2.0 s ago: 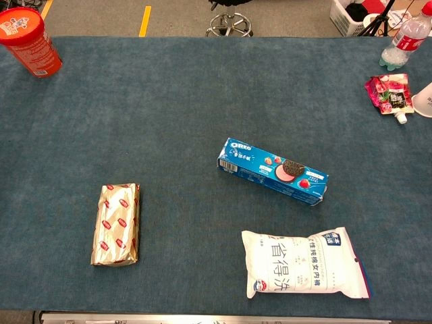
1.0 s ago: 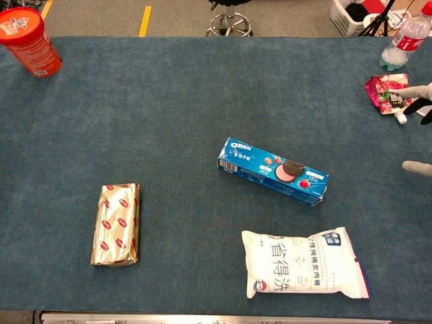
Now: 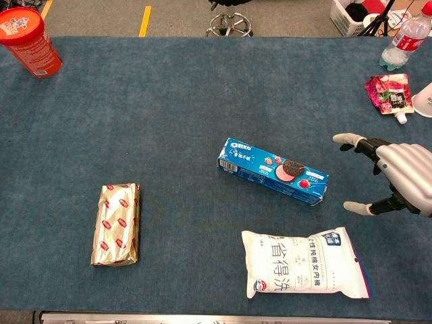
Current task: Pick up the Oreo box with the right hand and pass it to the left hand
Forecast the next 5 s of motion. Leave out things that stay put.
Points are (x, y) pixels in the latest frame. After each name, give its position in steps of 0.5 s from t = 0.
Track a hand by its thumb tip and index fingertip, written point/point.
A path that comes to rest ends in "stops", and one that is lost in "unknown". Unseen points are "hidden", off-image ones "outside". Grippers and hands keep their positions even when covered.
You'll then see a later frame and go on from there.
blue Oreo box: (273, 171) (273, 171) (273, 171) (273, 171) (277, 167) (282, 163) (281, 164) (281, 163) (281, 163) (282, 166) (284, 161)
right robot hand: (346, 205)/(335, 138) (313, 205)/(301, 138) (298, 206)/(283, 143) (306, 203)/(289, 142) (318, 192)/(306, 132) (322, 185)/(313, 126) (311, 189)/(299, 138) (317, 186)/(303, 140) (316, 188)/(302, 144) (314, 188)/(302, 149) (313, 185)/(307, 152)

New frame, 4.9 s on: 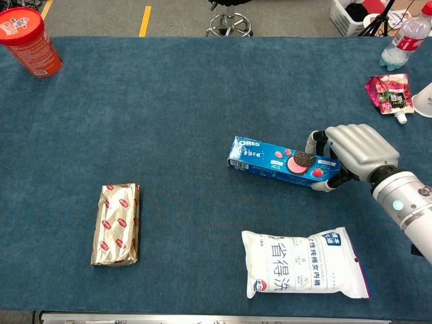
blue Oreo box: (284, 162) (281, 158) (274, 147) (266, 136) (261, 134) (253, 137) (245, 136) (234, 134) (222, 133) (219, 133) (218, 135)
left robot hand: outside outside outside (78, 177)/(94, 116) (127, 161)/(142, 101) (141, 149)/(152, 90) (155, 149)/(164, 90) (162, 146)/(171, 87) (168, 150)/(178, 93) (177, 156)/(186, 100) (182, 154)/(190, 106)
right robot hand: (313, 186)/(308, 153) (311, 182)/(304, 148) (307, 170)/(299, 136) (302, 159)/(294, 124) (297, 157)/(287, 121) (289, 159)/(279, 123) (281, 157)/(271, 122) (270, 154)/(260, 120) (259, 152)/(249, 120) (255, 151)/(245, 118) (254, 152)/(244, 120)

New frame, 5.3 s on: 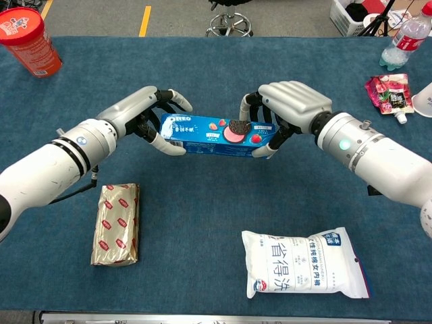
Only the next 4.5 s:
blue Oreo box: (217, 136) (217, 136) (216, 136) (215, 134) (212, 130) (207, 125) (207, 119) (208, 116) (204, 117) (203, 117)
left robot hand: (184, 152)/(191, 110) (184, 150)/(186, 115) (184, 148)/(183, 116) (183, 142)/(180, 112) (180, 135)/(174, 105) (175, 128)/(167, 97) (175, 125)/(165, 96) (175, 127)/(166, 97) (172, 127)/(162, 97) (172, 126)/(161, 97)
right robot hand: (254, 153)/(243, 121) (253, 154)/(243, 121) (253, 154)/(242, 121) (252, 153)/(241, 120) (252, 152)/(240, 117) (254, 152)/(237, 113) (257, 153)/(233, 82) (263, 149)/(237, 71) (267, 152)/(238, 73) (279, 152)/(251, 76)

